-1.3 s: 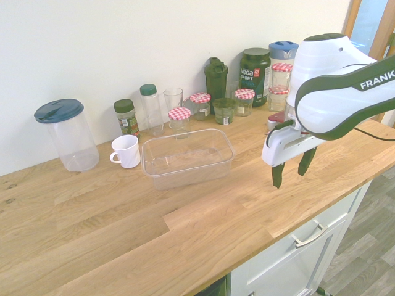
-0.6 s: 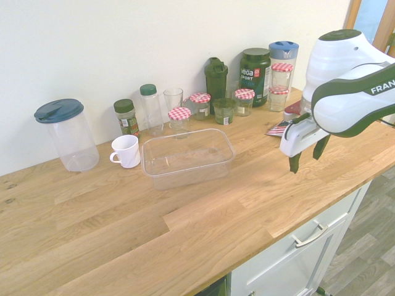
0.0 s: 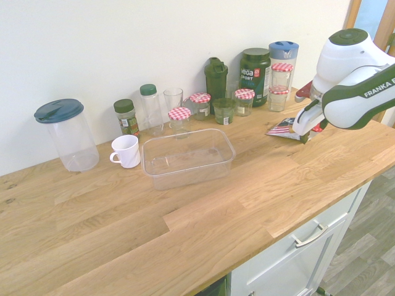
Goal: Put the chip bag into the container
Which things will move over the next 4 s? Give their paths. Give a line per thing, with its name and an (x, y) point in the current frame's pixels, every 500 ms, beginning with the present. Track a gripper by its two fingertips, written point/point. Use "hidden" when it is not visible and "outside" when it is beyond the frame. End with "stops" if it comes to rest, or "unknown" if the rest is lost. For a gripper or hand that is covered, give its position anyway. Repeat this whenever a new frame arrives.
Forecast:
red and white chip bag: (297, 128) (297, 128) (297, 129) (298, 129) (289, 127) (256, 126) (224, 125) (200, 149) (196, 158)
robot gripper: (304, 144)/(322, 129) (296, 138)/(311, 126) (293, 134)/(304, 125) (298, 133)/(304, 127) (290, 130)/(293, 127) (257, 128)/(260, 125) (224, 126)/(227, 124) (197, 151)/(201, 149) (188, 163)/(199, 154)

